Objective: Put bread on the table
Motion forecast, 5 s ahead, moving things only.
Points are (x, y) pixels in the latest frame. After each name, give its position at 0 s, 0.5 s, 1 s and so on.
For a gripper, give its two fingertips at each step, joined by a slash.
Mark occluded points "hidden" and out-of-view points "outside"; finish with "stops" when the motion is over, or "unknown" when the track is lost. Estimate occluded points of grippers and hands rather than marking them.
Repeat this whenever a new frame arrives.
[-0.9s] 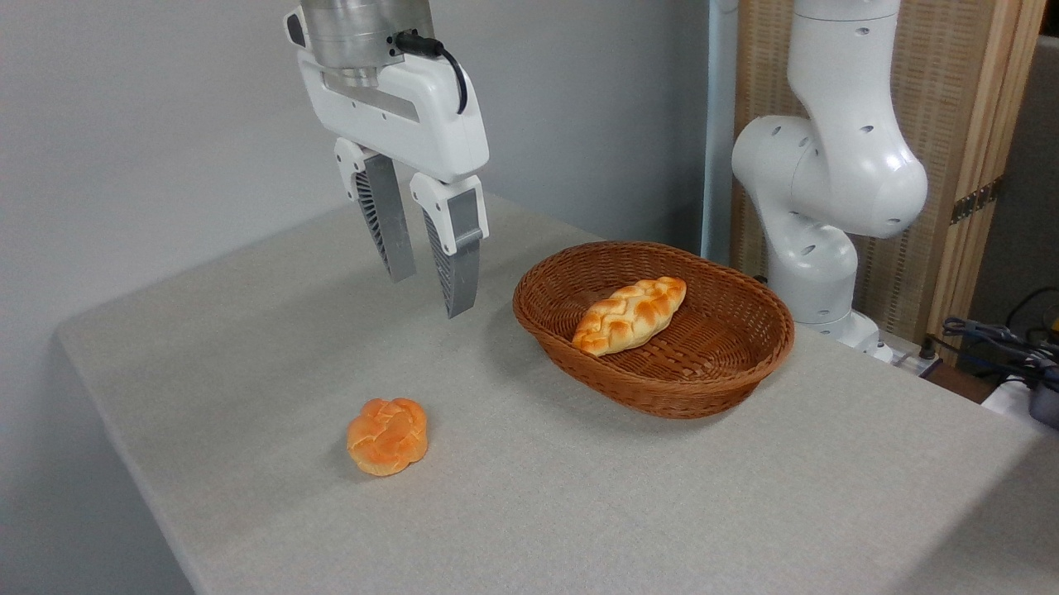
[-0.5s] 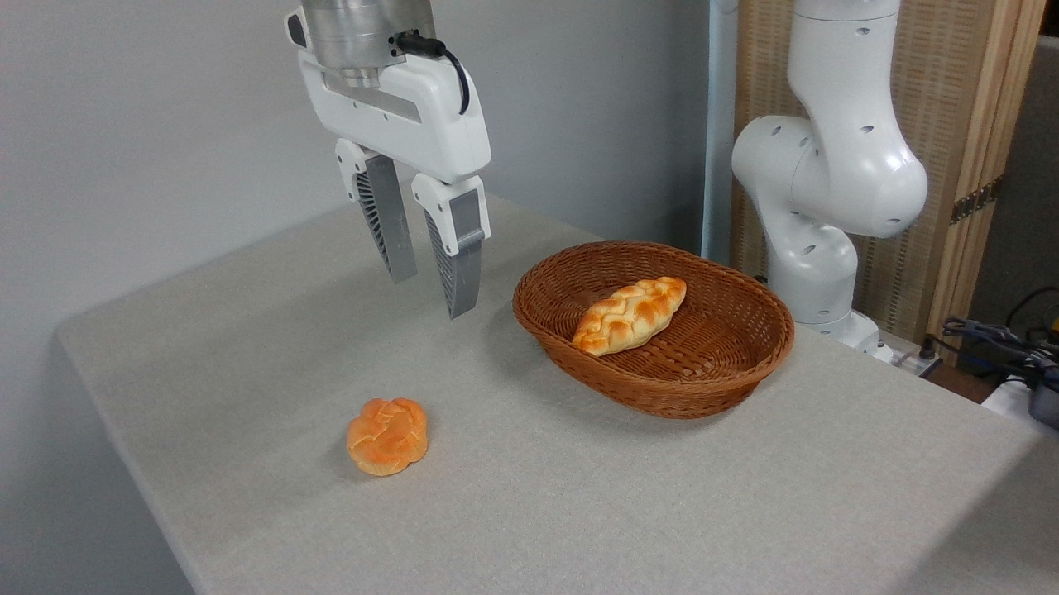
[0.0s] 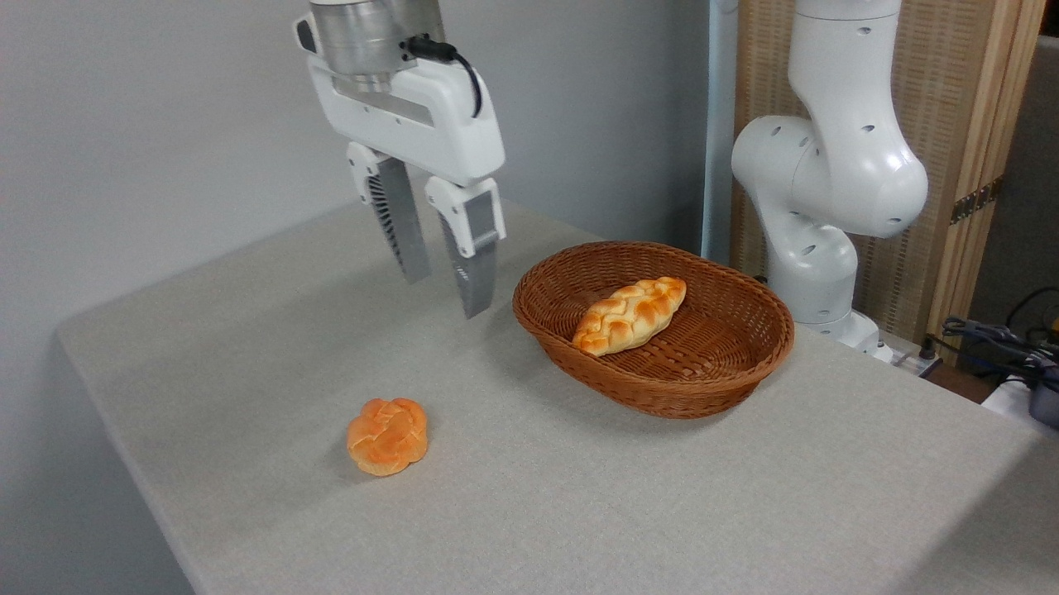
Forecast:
long braided bread loaf: (629, 316) (629, 316) (629, 316) (629, 316) (629, 316) (629, 316) (631, 320) (630, 320) (615, 302) (573, 282) (533, 379)
white gripper with grey fingers: (419, 278)/(475, 312) (481, 284)/(534, 317) (544, 290)/(593, 321) (607, 296)/(652, 326) (605, 298)/(649, 327) (605, 300)/(648, 330) (612, 305)/(651, 333) (617, 307)/(651, 332) (607, 288)/(630, 307) (563, 266)/(590, 286) (518, 347)/(560, 375)

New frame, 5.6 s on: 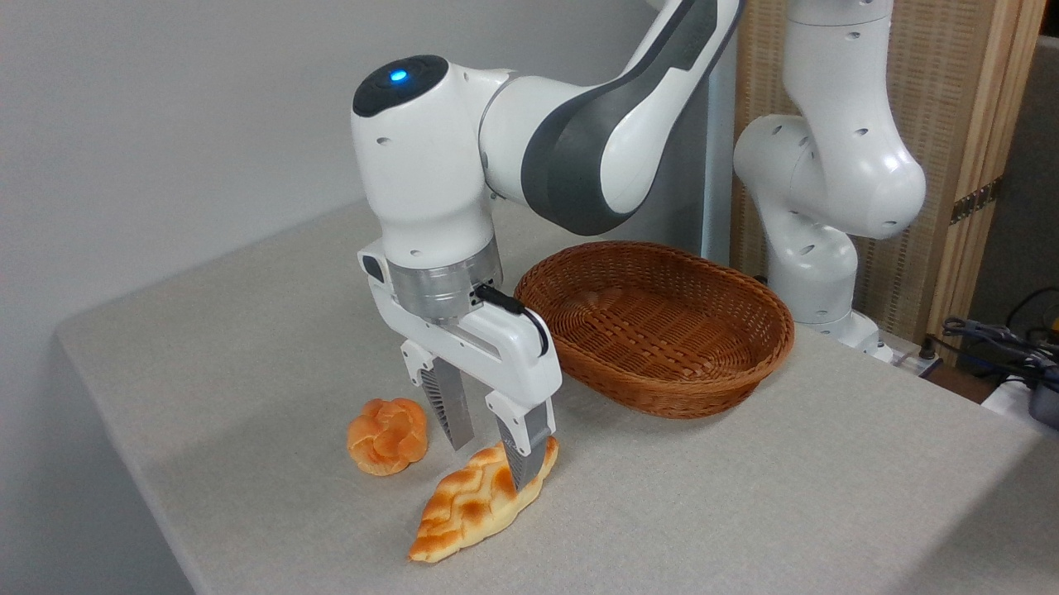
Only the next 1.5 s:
white gripper with grey fingers: (463, 445)/(525, 483) (442, 389)/(504, 425) (421, 334)/(484, 368) (400, 279)/(463, 311)

